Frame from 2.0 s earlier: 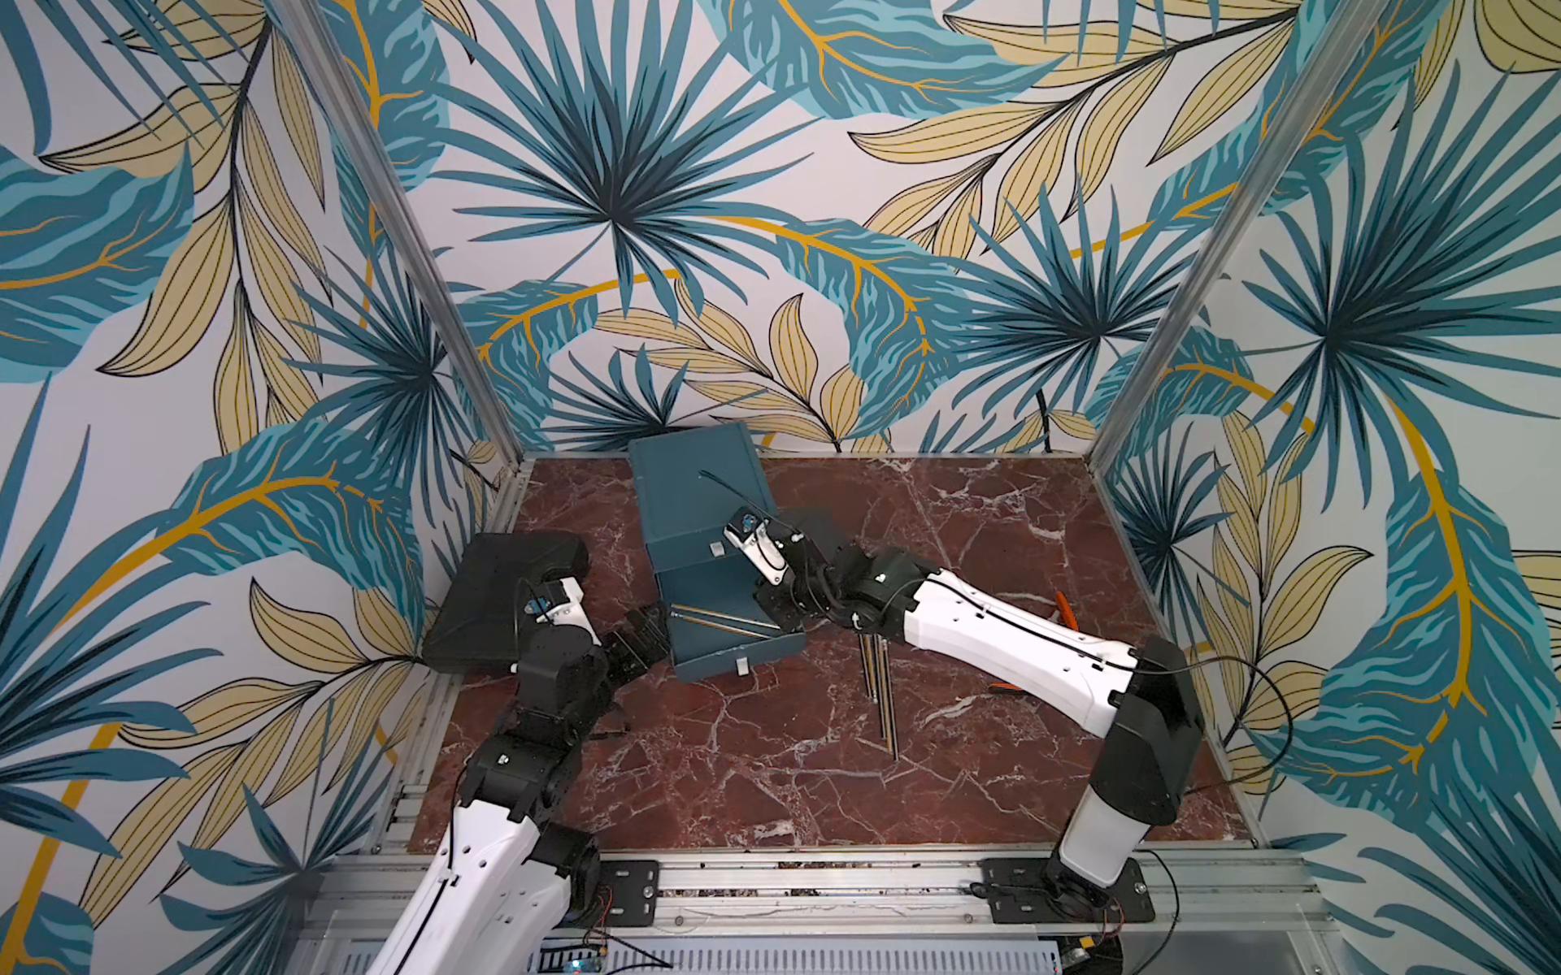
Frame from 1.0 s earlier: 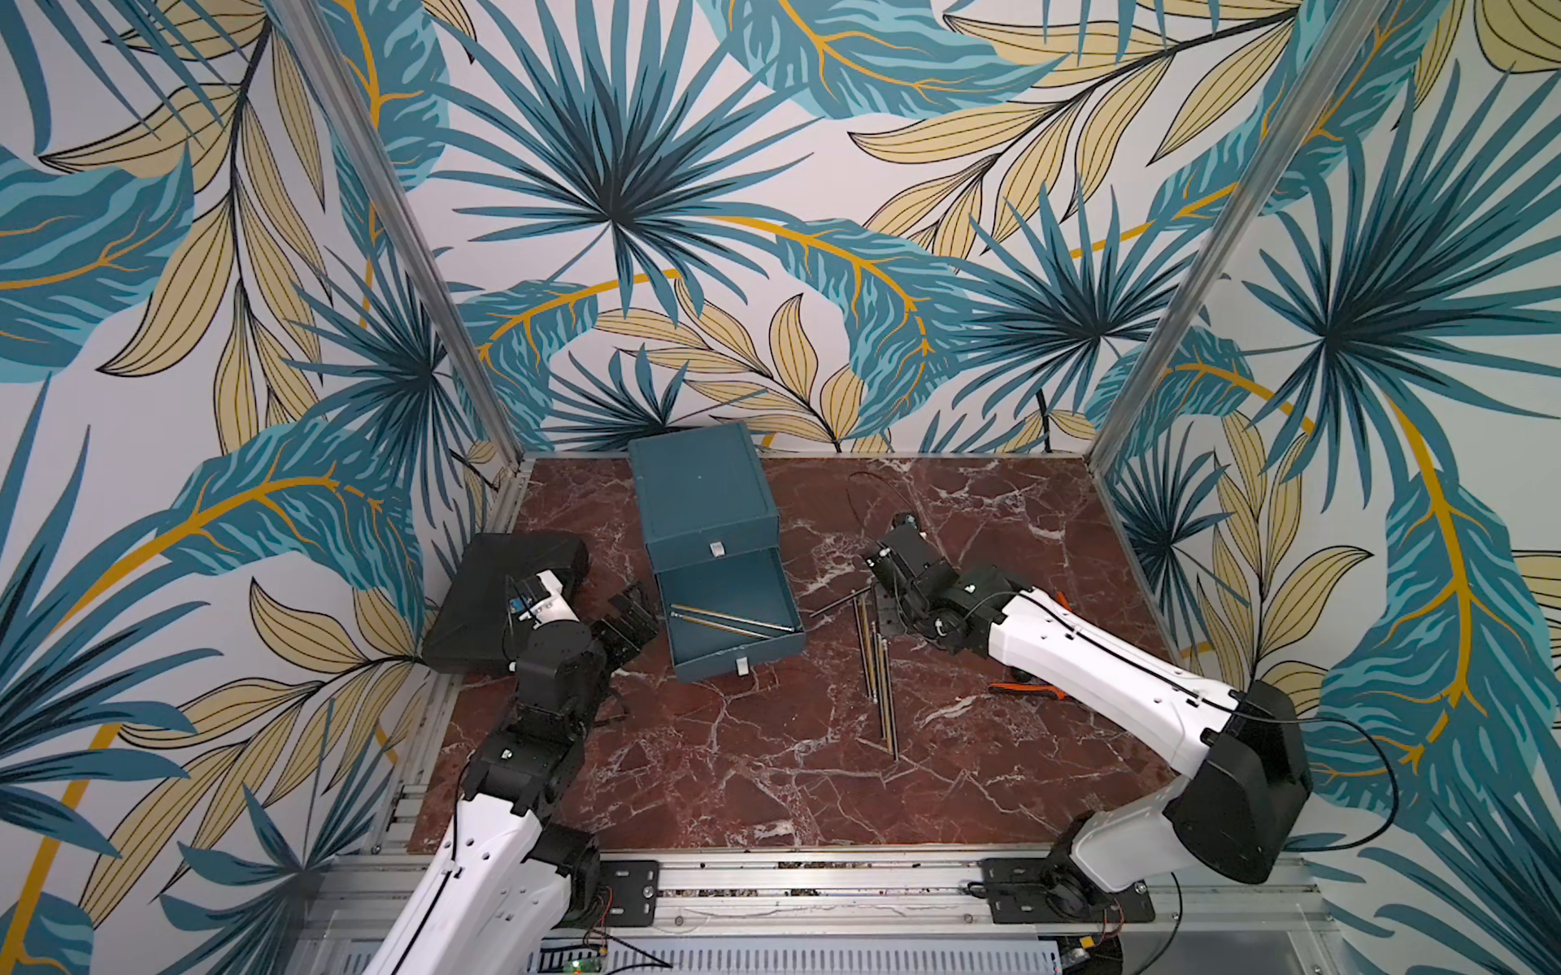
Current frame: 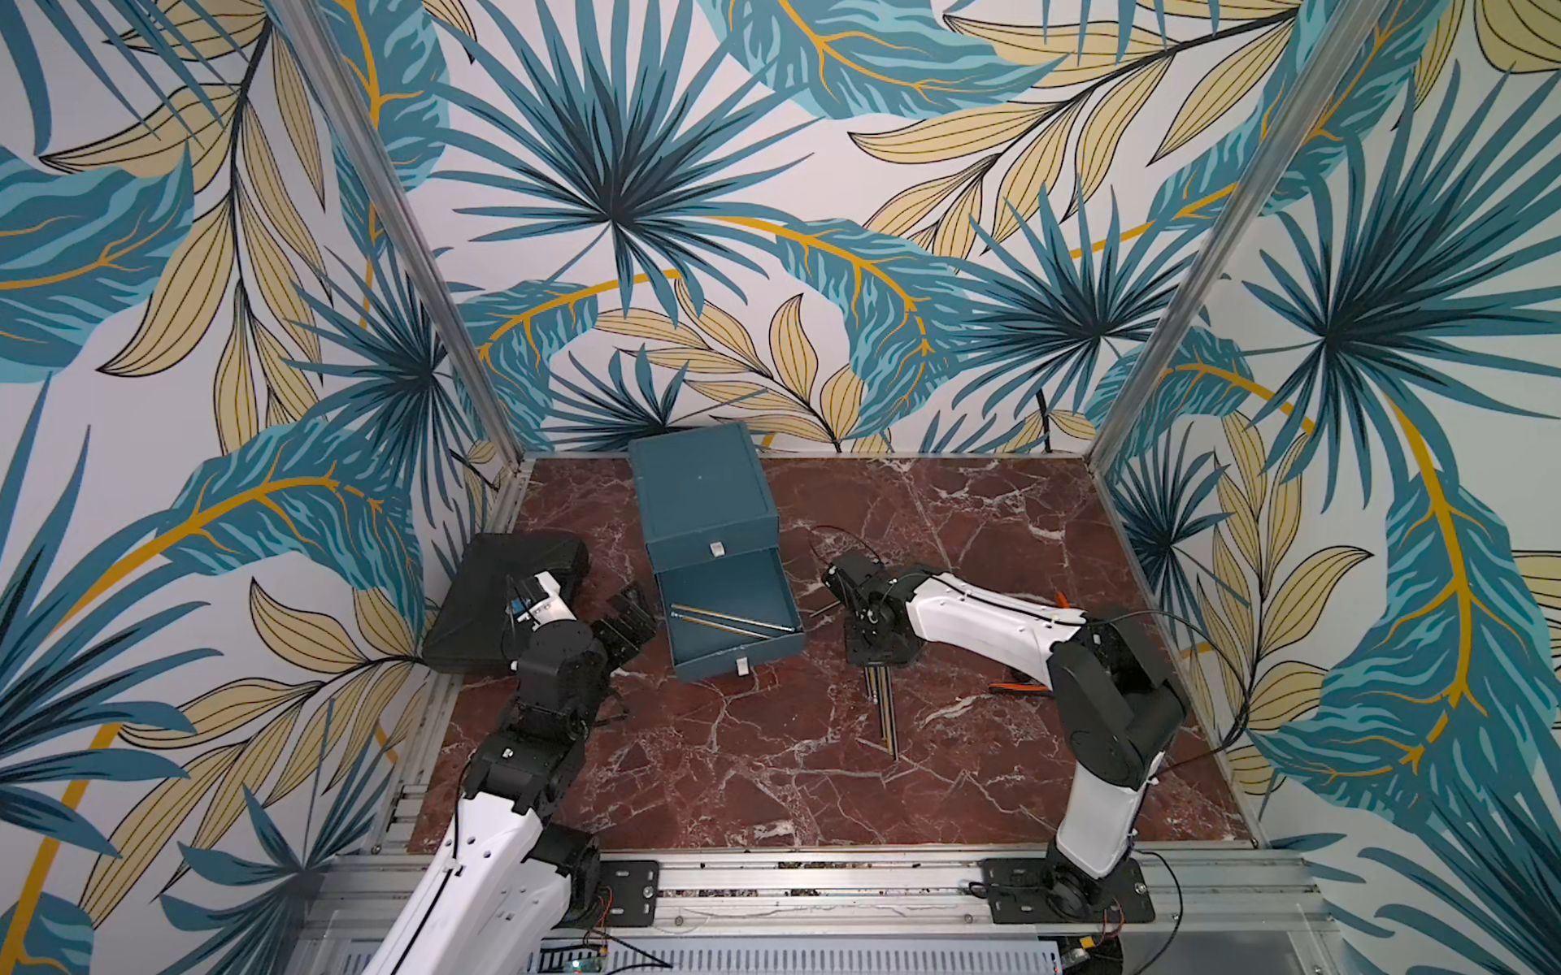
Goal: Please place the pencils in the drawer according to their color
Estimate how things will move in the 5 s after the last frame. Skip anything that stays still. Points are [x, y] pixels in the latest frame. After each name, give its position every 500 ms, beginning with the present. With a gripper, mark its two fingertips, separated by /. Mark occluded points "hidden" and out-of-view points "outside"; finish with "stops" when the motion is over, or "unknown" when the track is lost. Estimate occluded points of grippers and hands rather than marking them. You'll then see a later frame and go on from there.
yellow pencil: [866, 648] [866, 648] [866, 648] [866, 648] [866, 648] [866, 648] [869, 649] [872, 650] [876, 646] [874, 618] [839, 582]
robot's right gripper: [866, 655]/[882, 654] [864, 646]/[872, 645] [864, 647]/[870, 646] [863, 647]/[869, 647] [863, 648]/[869, 648] [862, 651]/[870, 651] [863, 652]/[867, 652] [868, 673]/[872, 672] [878, 664]/[882, 664] [882, 628]/[885, 628] [839, 579]/[843, 577]

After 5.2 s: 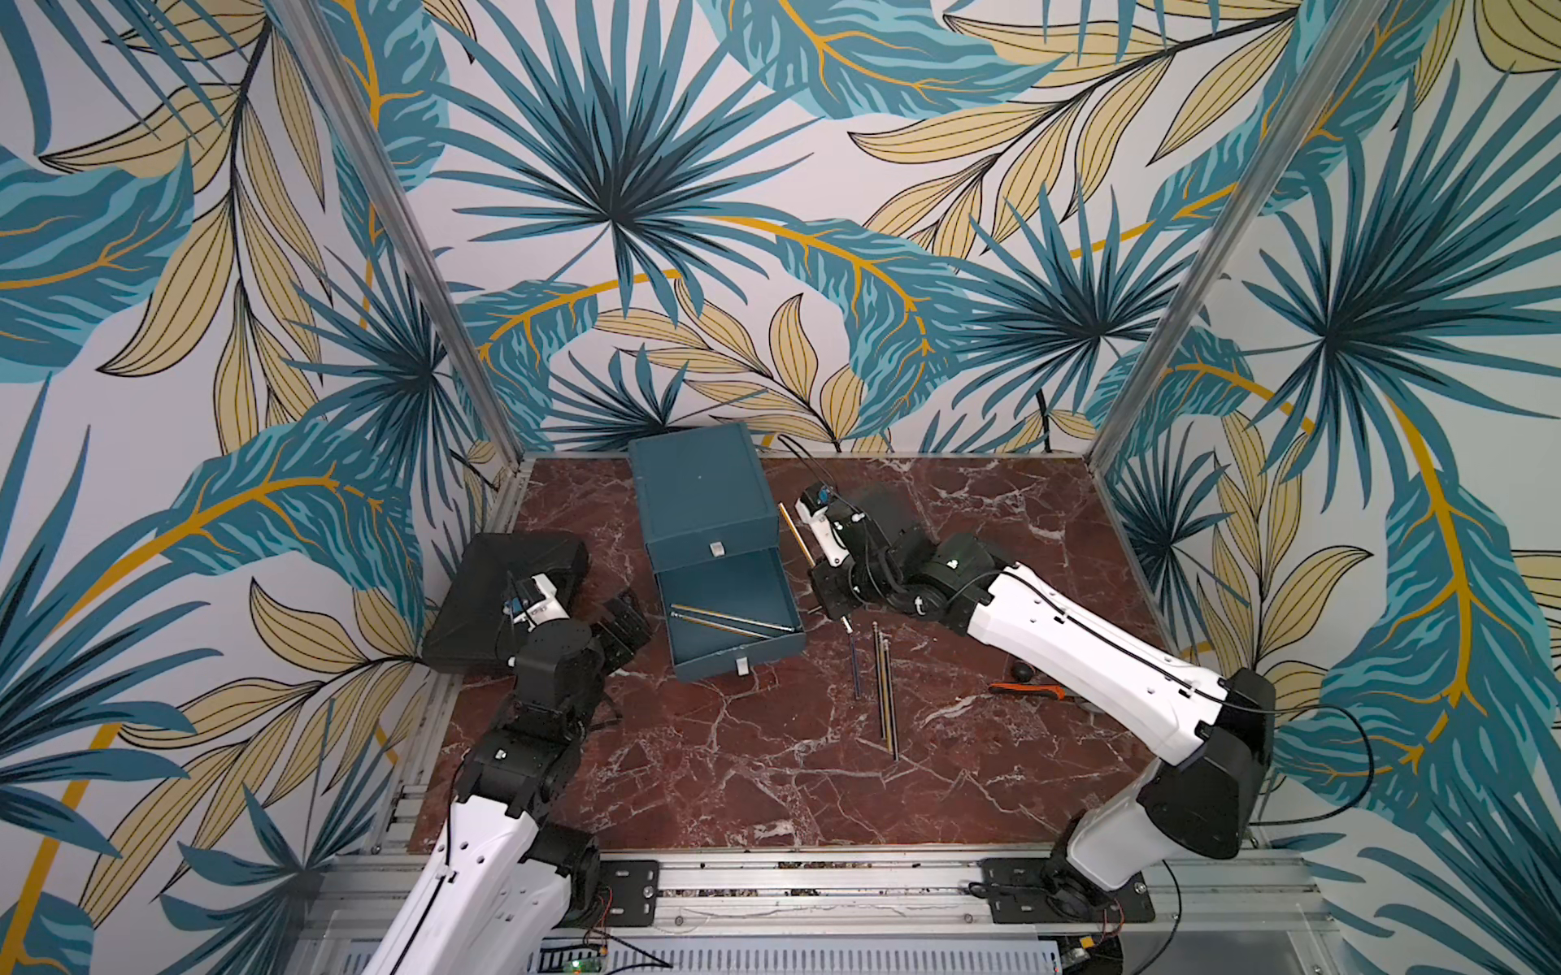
yellow pencil: [817, 568] [767, 573] [721, 588] [700, 631] [706, 633] [717, 636] stops
robot's left gripper: [577, 629]/[632, 593] [582, 628]/[636, 592] [583, 629]/[637, 593] [583, 629]/[636, 594] [599, 623]/[651, 590] [633, 616]/[675, 591] [659, 596]/[693, 578] [663, 591]/[707, 568] [620, 581]/[672, 557] [575, 602]/[632, 569] [575, 607]/[631, 574]
robot's right gripper: [814, 574]/[817, 572] [764, 584]/[767, 581] [738, 592]/[740, 588] [736, 597]/[737, 596] [738, 596]/[742, 589] [758, 576]/[779, 553] [771, 568]/[803, 542] [794, 554]/[834, 531] [870, 573]/[911, 569] [879, 656]/[900, 657] [880, 669]/[892, 670]

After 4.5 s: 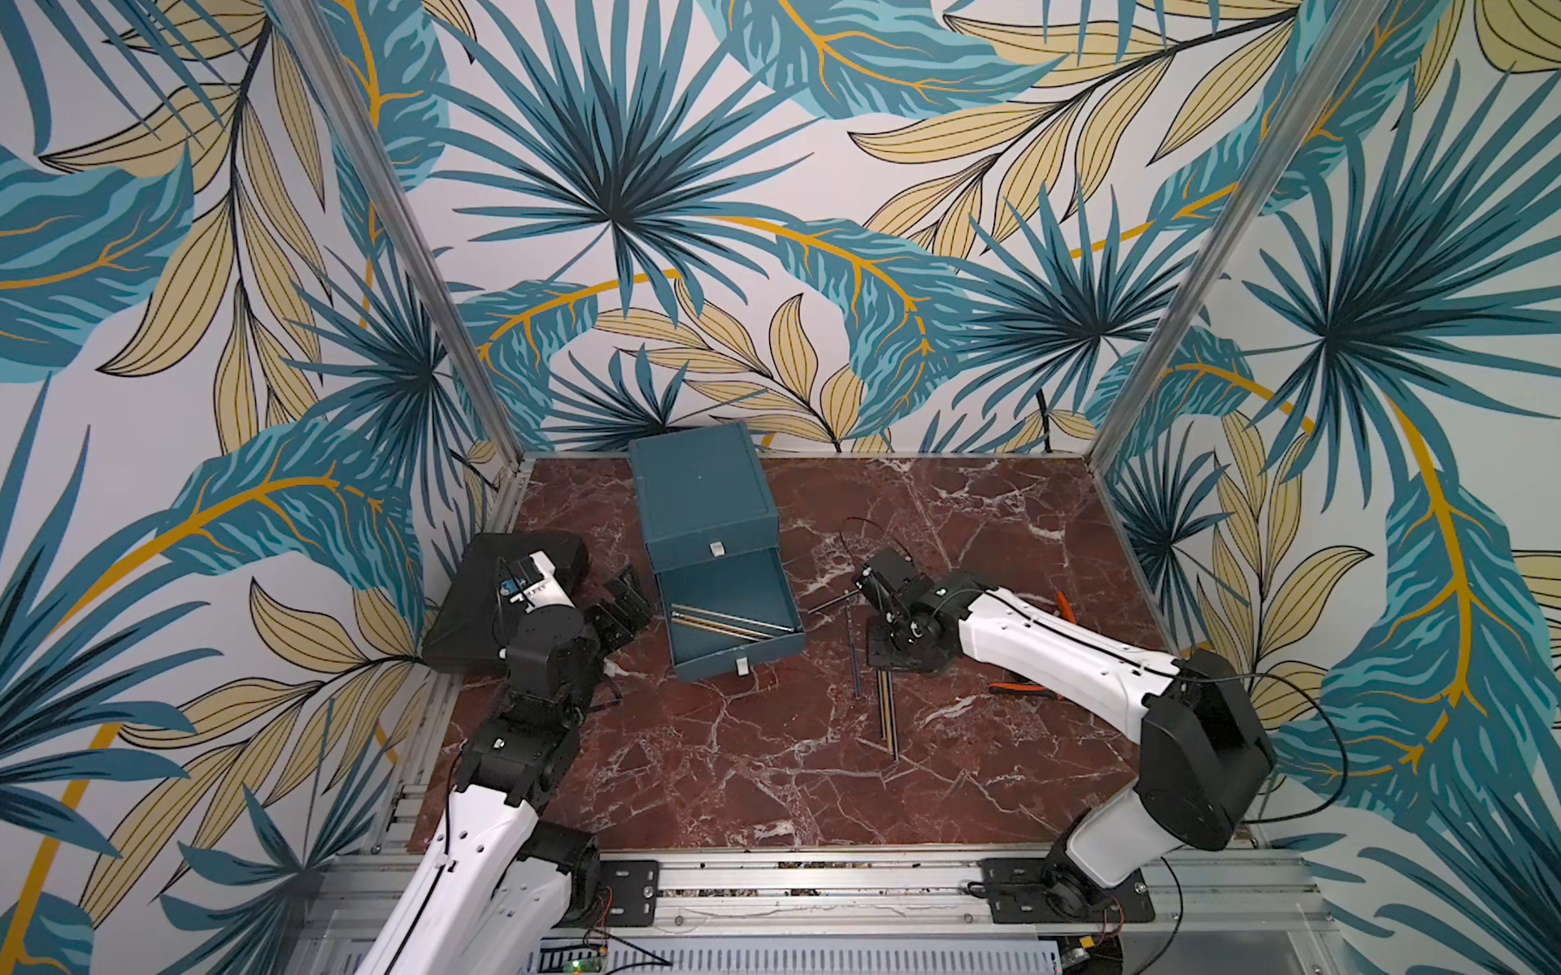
yellow pencil: [885, 692] [885, 692] [885, 692] [884, 692] [883, 692] [883, 692] [883, 690] [888, 672] [870, 619] [800, 581] [747, 580]
robot's right gripper: [879, 656]/[900, 657] [880, 669]/[892, 670] [882, 675]/[887, 675] [881, 676]/[886, 676] [880, 679]/[889, 680] [880, 680]/[889, 680] [882, 679]/[886, 679] [885, 670]/[889, 670] [879, 603]/[883, 603] [785, 560]/[788, 558] [733, 569]/[735, 565]

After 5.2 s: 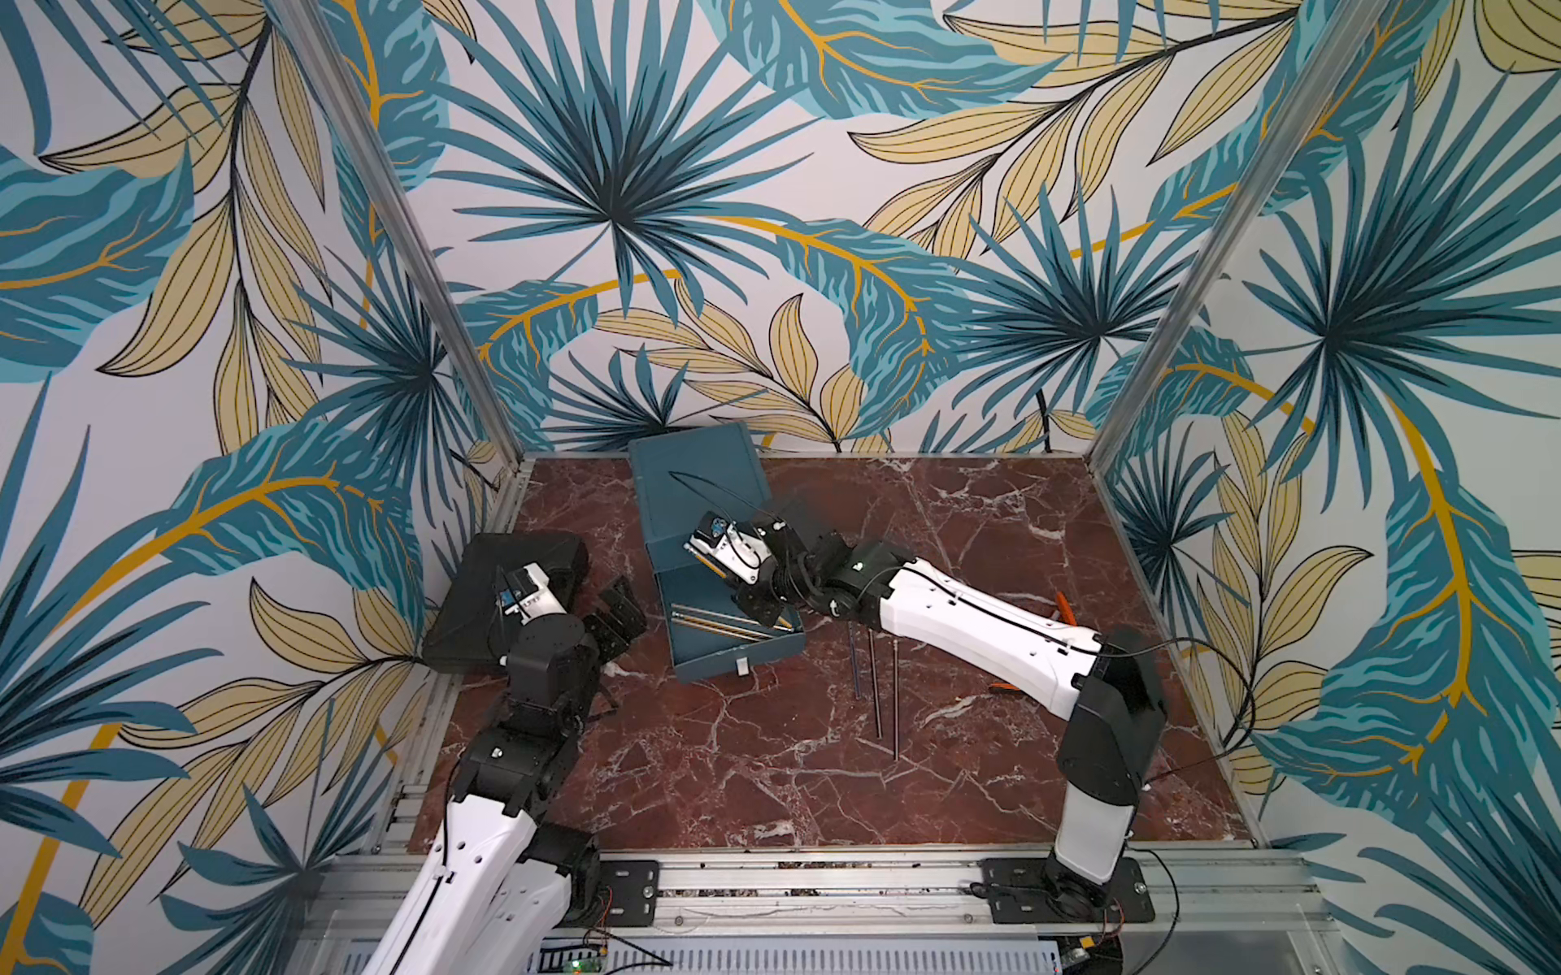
yellow pencil: [719, 631] [719, 631] [719, 631] [719, 631] [719, 631] [719, 631] [719, 631] [718, 626] [711, 602] [707, 582] [705, 578]
yellow pencil: [737, 583] [737, 595] [741, 602] [741, 602] [741, 602] [741, 602] [741, 602] [740, 598] [730, 575] [724, 554] [722, 548]
teal drawer with pull tab: [729, 614] [729, 614] [729, 614] [729, 614] [729, 614] [729, 614] [729, 614] [728, 609] [721, 585] [717, 564] [714, 558]
robot's left gripper: [567, 615]/[624, 580] [561, 620]/[619, 585] [562, 619]/[622, 586] [585, 610]/[645, 588] [659, 630]/[722, 623] [715, 656]/[775, 663] [720, 671]/[765, 674] [712, 658]/[749, 658] [718, 620]/[750, 618] [708, 595]/[740, 591] [706, 592]/[740, 588]
robot's right gripper: [726, 582]/[728, 578] [722, 593]/[727, 583] [720, 594]/[733, 575] [757, 570]/[812, 532] [870, 545]/[939, 545] [906, 557]/[974, 571] [914, 559]/[982, 576] [914, 559]/[982, 577] [872, 575]/[934, 587] [797, 610]/[837, 613] [762, 596]/[777, 600]

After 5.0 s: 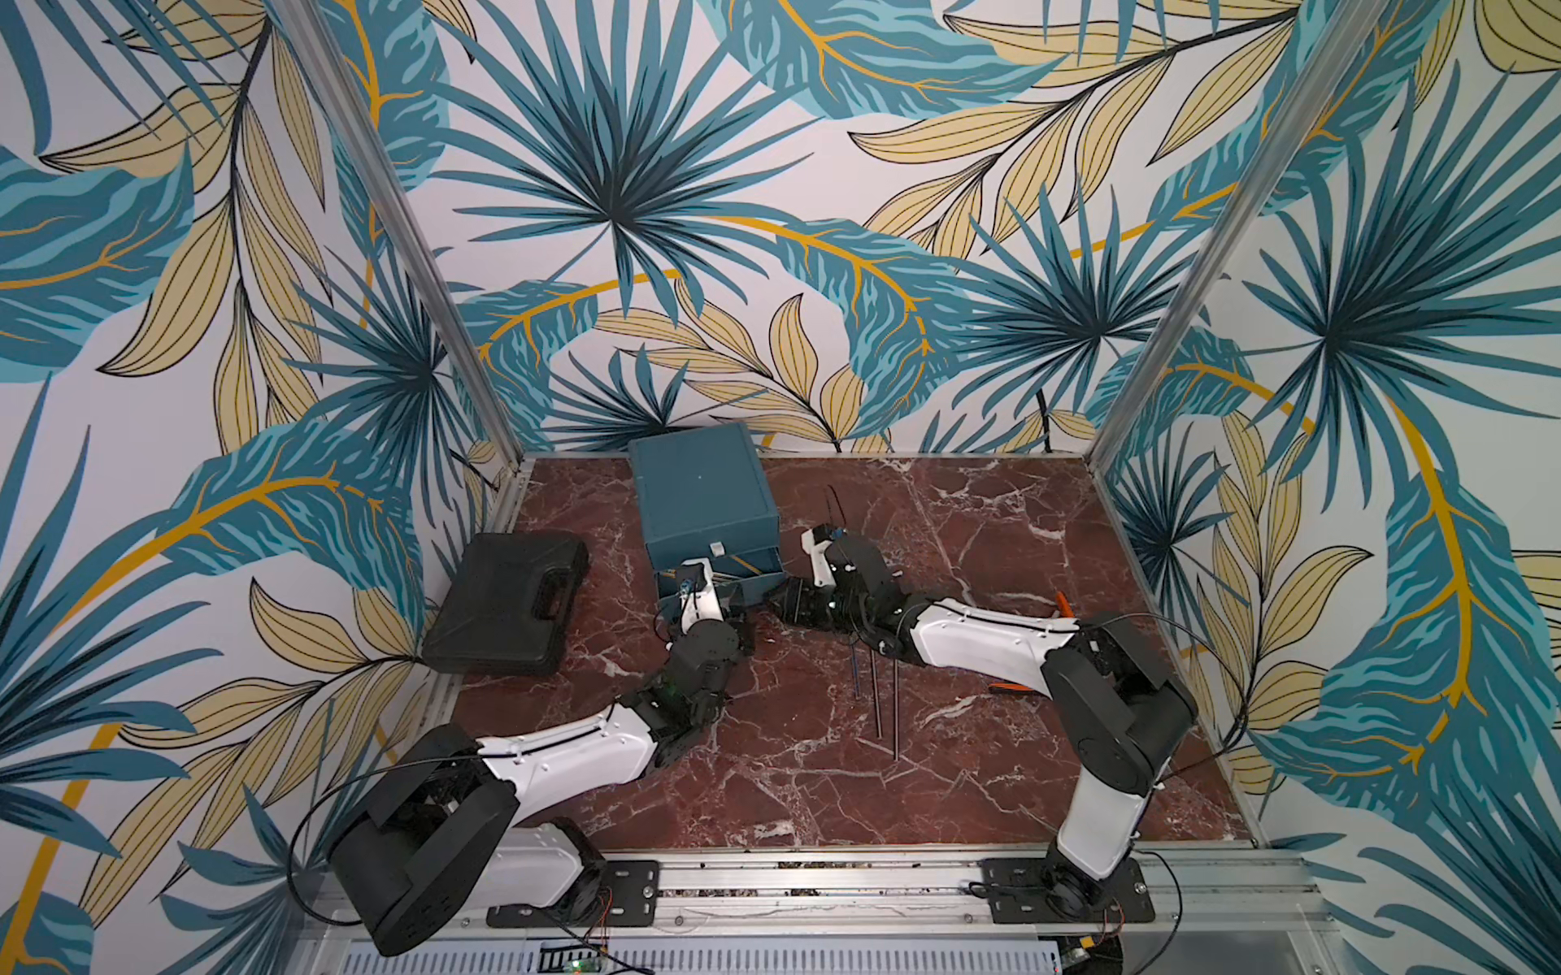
teal drawer with pull tab: [715, 558] [711, 547] [707, 533] stops
robot's left gripper: [707, 592]/[740, 588] [677, 608]/[723, 600] [644, 636]/[703, 615] [615, 648]/[671, 618] [606, 660]/[661, 629] stops
robot's right gripper: [763, 598]/[780, 602] [745, 575]/[755, 579] [737, 567]/[745, 574] [711, 610]/[723, 619] [711, 606]/[724, 617] [715, 604]/[727, 613] [720, 599]/[731, 609] [730, 590]/[738, 600] [725, 590]/[730, 597] [727, 594]/[729, 595] [742, 620]/[743, 621]

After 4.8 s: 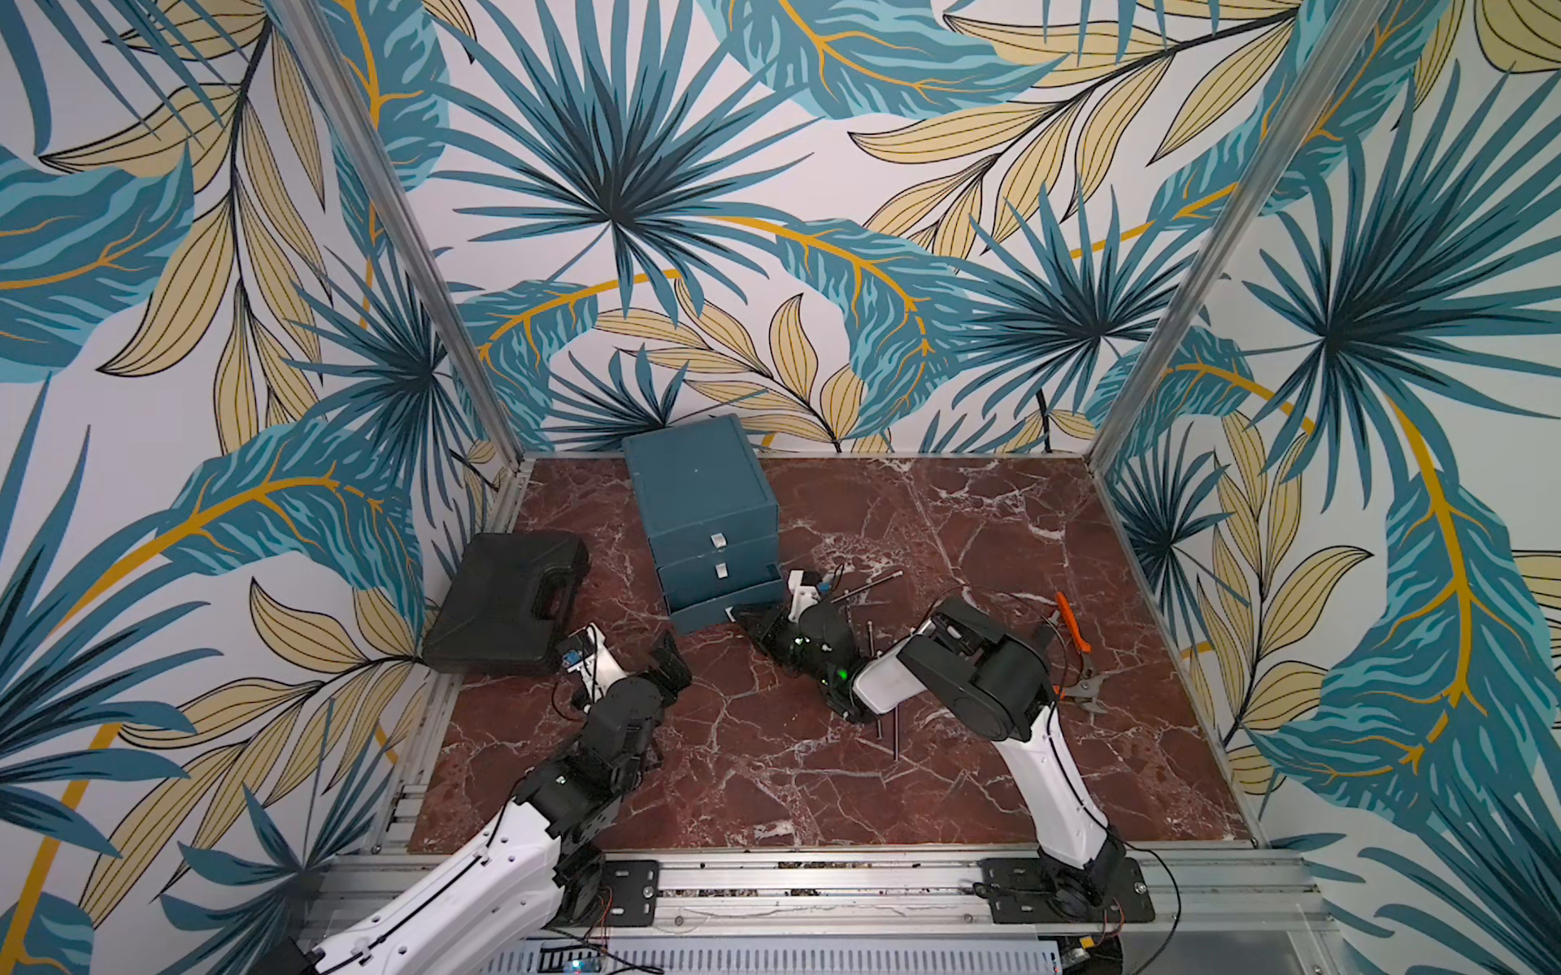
teal drawer with pull tab: [719, 573] [728, 598] [736, 624] stops
robot's left gripper: [612, 665]/[667, 634] [617, 665]/[672, 636] [617, 664]/[670, 635] [618, 668]/[671, 640] [620, 663]/[675, 638] [633, 657]/[691, 641] [648, 651]/[706, 639] stops
robot's right gripper: [734, 609]/[735, 611] [752, 646]/[753, 647] [761, 675]/[764, 677] [775, 688]/[794, 697] [833, 611]/[867, 621] [856, 570]/[890, 584] [846, 581]/[879, 594] [853, 585]/[879, 596] [869, 588]/[879, 593] stops

